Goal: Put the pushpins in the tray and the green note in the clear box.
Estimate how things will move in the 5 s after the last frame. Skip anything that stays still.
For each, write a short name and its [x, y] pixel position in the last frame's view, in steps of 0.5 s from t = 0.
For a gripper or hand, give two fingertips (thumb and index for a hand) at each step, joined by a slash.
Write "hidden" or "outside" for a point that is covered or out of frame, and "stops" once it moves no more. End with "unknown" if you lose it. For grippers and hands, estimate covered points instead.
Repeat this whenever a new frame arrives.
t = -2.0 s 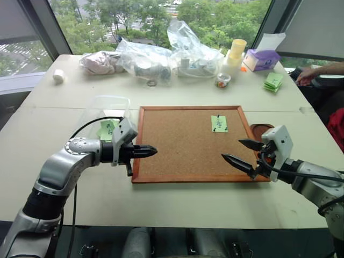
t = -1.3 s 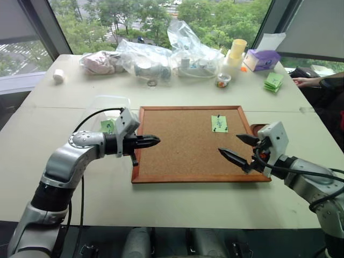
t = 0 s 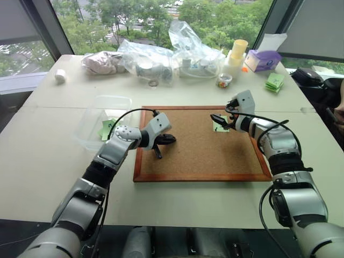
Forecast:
dark pushpin: [220, 116] [219, 116] [221, 104] [262, 117] [264, 129] hidden hidden hidden hidden hidden hidden
right gripper: [210, 115]/[226, 107] [217, 113]/[221, 112] [219, 103]/[221, 102] [260, 115]/[263, 114] [262, 128]/[266, 127] [237, 127]/[252, 121] [223, 129]/[240, 123] [226, 126]/[237, 122] [229, 123]/[234, 122] [226, 122]/[233, 121] [227, 125]/[231, 124]
hand on the left: [335, 110]/[339, 116] [341, 116]/[331, 118] [340, 117]/[324, 119] [325, 113]/[314, 110] [328, 112]/[318, 112] [330, 111]/[319, 113] [331, 110]/[320, 113] [331, 113]/[320, 113] [331, 115]/[320, 114] [331, 116]/[322, 116] [332, 116]/[324, 118]
hand on the right: outside [342, 123]/[329, 128] [341, 127]/[334, 137] [333, 123]/[329, 132] [339, 122]/[331, 131] [342, 121]/[329, 129] [343, 120]/[329, 128] [343, 123]/[331, 131] [343, 125]/[333, 134] [343, 127]/[334, 136] [343, 129]/[335, 137]

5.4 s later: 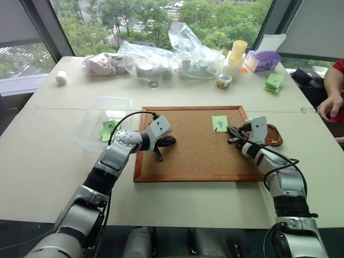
green note: [220, 124] [219, 123] [219, 124] [218, 124] [219, 124] [218, 124] [219, 123] [221, 115] [221, 109] [218, 109] [213, 112]
dark green pushpin: [228, 128] [239, 130] [251, 134] [255, 135] [256, 135] [255, 135] [256, 135] hidden hidden hidden hidden
dark pushpin: [216, 130] [215, 129] [214, 129] [213, 130] [214, 130] [213, 130] [214, 128] [215, 121] [214, 115] stops
left gripper: [176, 140]/[176, 141] [176, 140]/[176, 142] [175, 141]/[175, 142] [174, 141]/[174, 142] [175, 141]/[175, 142] [174, 141]/[174, 142] [175, 141]/[175, 142] [177, 136]/[182, 141] [197, 112]/[204, 116] [216, 100]/[219, 102] [215, 106]/[216, 107]
right gripper: [227, 127]/[230, 126] [237, 128]/[245, 127] [250, 130]/[263, 130] [252, 118]/[275, 119] [202, 132]/[219, 126] [207, 130]/[214, 127] [211, 127]/[215, 126] [213, 120]/[216, 119] [212, 115]/[214, 114] stops
hand on the right: [343, 131]/[335, 139] [342, 130]/[334, 138] [340, 129]/[332, 137] [338, 127]/[331, 137] [336, 129]/[333, 138] [339, 130]/[332, 138] [340, 130]/[332, 138] [341, 130]/[334, 138] [340, 128]/[335, 138] [342, 129]/[336, 137] outside

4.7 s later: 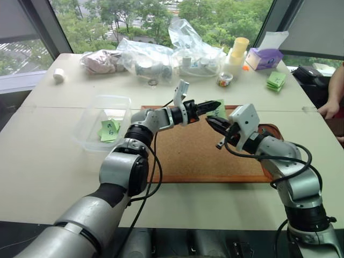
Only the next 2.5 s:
green note: [216, 110] [206, 114] [207, 116] [208, 121] [174, 107] [129, 113]
dark pushpin: [208, 118] [219, 110] [248, 120] [264, 133] [261, 133] [265, 134]
left gripper: [219, 102]/[221, 104] [208, 108]/[210, 109] [211, 110]/[211, 111] [213, 115]/[214, 116] [179, 101]/[179, 102] [133, 107]/[133, 108]
right gripper: [205, 118]/[208, 117] [216, 109]/[219, 108] [247, 120]/[249, 118] [258, 131]/[267, 130] [235, 109]/[254, 101] [191, 125]/[208, 108]

